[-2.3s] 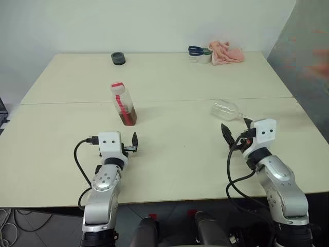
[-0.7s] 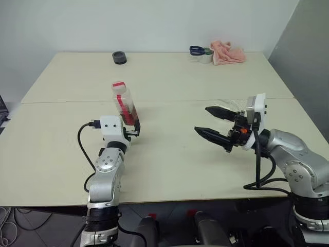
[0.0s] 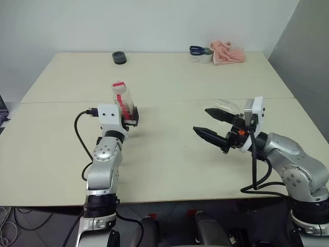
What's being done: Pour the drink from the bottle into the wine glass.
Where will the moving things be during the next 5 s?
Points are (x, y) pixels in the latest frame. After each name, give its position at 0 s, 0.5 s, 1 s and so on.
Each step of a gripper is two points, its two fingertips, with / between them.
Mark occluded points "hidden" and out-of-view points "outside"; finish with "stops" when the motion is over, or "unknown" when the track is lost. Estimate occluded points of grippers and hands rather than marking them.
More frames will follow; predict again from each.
clear drink bottle with red stripe: (124, 105) (124, 105) (124, 105) (124, 105) (126, 105) (173, 110) (183, 115) (186, 116) (186, 116) (187, 116) (184, 124)
white bottle cap with red stripe: (118, 87) (118, 87) (118, 87) (118, 87) (120, 87) (176, 91) (186, 97) (190, 98) (190, 98) (189, 98) (185, 103)
left gripper: (108, 107)/(136, 106) (108, 102)/(136, 101) (109, 97)/(137, 97) (112, 93)/(136, 93) (115, 93)/(133, 92) (172, 96)/(186, 101) (181, 105)/(194, 112) (183, 107)/(197, 114) (184, 107)/(197, 114) (186, 106)/(200, 113) (189, 111)/(199, 120)
right gripper: (193, 128)/(205, 110) (193, 126)/(206, 109) (194, 124)/(207, 108) (195, 123)/(208, 108) (195, 124)/(209, 108) (188, 102)/(206, 90) (183, 103)/(201, 91) (177, 101)/(194, 88) (178, 99)/(191, 89) (180, 98)/(189, 89) (193, 109)/(199, 93)

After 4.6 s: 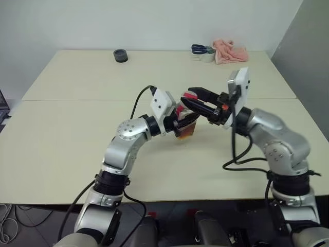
clear drink bottle with red stripe: (187, 116) (183, 125) (187, 125) (190, 122) (187, 128) (180, 130) (191, 122) (193, 119) (189, 129) (191, 136) (191, 131)
white bottle cap with red stripe: (189, 98) (184, 104) (187, 103) (190, 100) (188, 102) (182, 108) (192, 99) (194, 97) (190, 105) (192, 112) (192, 108)
left gripper: (187, 105)/(200, 113) (190, 112)/(199, 122) (193, 112)/(202, 122) (193, 110)/(203, 120) (198, 117)/(205, 128) (194, 119)/(197, 132) (198, 110)/(206, 121) (198, 107)/(208, 117) (200, 118)/(207, 129) (205, 124)/(211, 136) (202, 118)/(209, 129)
right gripper: (180, 98)/(188, 89) (196, 112)/(202, 95) (185, 110)/(199, 91) (179, 100)/(190, 90) (177, 106)/(180, 92) (195, 115)/(200, 95) (183, 103)/(198, 85) (180, 96)/(193, 84) (179, 105)/(182, 91) (189, 112)/(193, 91) (188, 110)/(199, 87)

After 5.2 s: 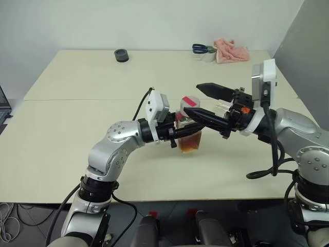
clear drink bottle with red stripe: (189, 127) (191, 127) (191, 127) (191, 127) (191, 127) (190, 126) (191, 125) (184, 128) (184, 125) (171, 115) (127, 89)
white bottle cap with red stripe: (190, 105) (192, 104) (192, 104) (192, 104) (192, 104) (200, 90) (210, 73) (236, 130) (230, 142) hidden (232, 142)
left gripper: (199, 114)/(207, 125) (200, 113)/(208, 124) (200, 113)/(209, 123) (200, 113)/(209, 123) (200, 113)/(208, 123) (200, 113)/(208, 123) (200, 112)/(209, 122) (191, 114)/(200, 124) (191, 111)/(200, 121) (174, 103)/(186, 111) (118, 79)/(136, 79)
right gripper: (183, 109)/(196, 86) (176, 108)/(190, 85) (191, 107)/(205, 84) (192, 109)/(204, 89) (176, 111)/(189, 89) (187, 94)/(195, 78) (197, 76)/(205, 63) (226, 127)/(237, 123) (214, 137)/(232, 132) (212, 129)/(229, 117) (194, 116)/(206, 94)

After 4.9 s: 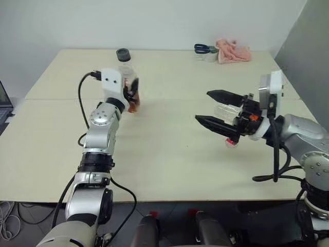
clear drink bottle with red stripe: (129, 87) (121, 93) (115, 99) (116, 99) (116, 100) (116, 100) stops
clear wine glass: (236, 113) (236, 113) (236, 113) (236, 113) (236, 113) (236, 113) (225, 109) (197, 101) (170, 92) (174, 94) (176, 96)
left gripper: (120, 78)/(138, 78) (112, 86)/(130, 86) (101, 96)/(123, 96) (118, 118)/(143, 122) (165, 129)/(177, 149) (180, 129)/(188, 153) (175, 131)/(186, 152) (159, 136)/(175, 152) (142, 142)/(164, 152) (137, 139)/(160, 149) (130, 137)/(154, 145)
right gripper: (195, 116)/(207, 93) (191, 117)/(203, 95) (189, 118)/(201, 97) (219, 116)/(236, 100) (237, 124)/(246, 104) (243, 125)/(248, 112) (233, 118)/(235, 115) (203, 112)/(205, 110) (172, 106)/(175, 104) (174, 108)/(178, 106) (174, 109)/(178, 107)

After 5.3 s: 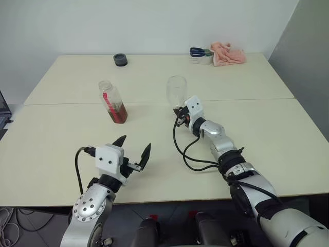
clear drink bottle with red stripe: (114, 102) (114, 102) (115, 102) (117, 101) (117, 100) (117, 100) (117, 100) (117, 100) (118, 100) (128, 87) (145, 65)
clear wine glass: (177, 97) (179, 97) (181, 96) stops
left gripper: (126, 135)/(151, 143) (127, 134)/(152, 142) (115, 130)/(139, 134) (101, 119)/(126, 123) (97, 113)/(121, 117) (98, 110)/(122, 113) (101, 105)/(123, 108) (105, 101)/(125, 104) (109, 96)/(126, 100) (123, 83)/(138, 87) (143, 62)/(157, 68)
right gripper: (174, 109)/(178, 107) (173, 111)/(185, 105) (192, 122)/(207, 110) (188, 128)/(200, 109) (189, 130)/(200, 108) (189, 125)/(202, 105) (189, 122)/(202, 102) (189, 119)/(203, 100) (190, 117)/(205, 99) (195, 109)/(212, 92) (203, 96)/(225, 82)

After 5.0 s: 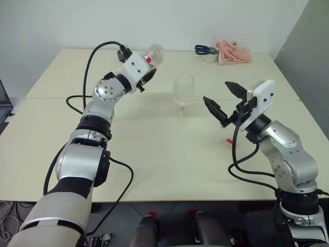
clear drink bottle with red stripe: (145, 65) (149, 65) (154, 63) (156, 59) (156, 57) (155, 55) (153, 54) (155, 53) (154, 51) (140, 62) (116, 97)
left gripper: (143, 62)/(157, 68) (148, 58)/(157, 70) (152, 54)/(155, 71) (154, 50)/(154, 68) (156, 48)/(152, 66) (156, 46)/(150, 64) (156, 45)/(149, 62) (156, 44)/(153, 62) (150, 46)/(159, 58) (132, 62)/(149, 64) (107, 94)/(125, 94)
right gripper: (203, 96)/(225, 82) (202, 96)/(224, 82) (201, 96)/(223, 82) (200, 96)/(222, 82) (200, 97)/(222, 83) (200, 97)/(223, 83) (200, 97)/(223, 83) (200, 97)/(223, 83) (196, 102)/(217, 86) (190, 120)/(207, 100) (189, 146)/(200, 122)

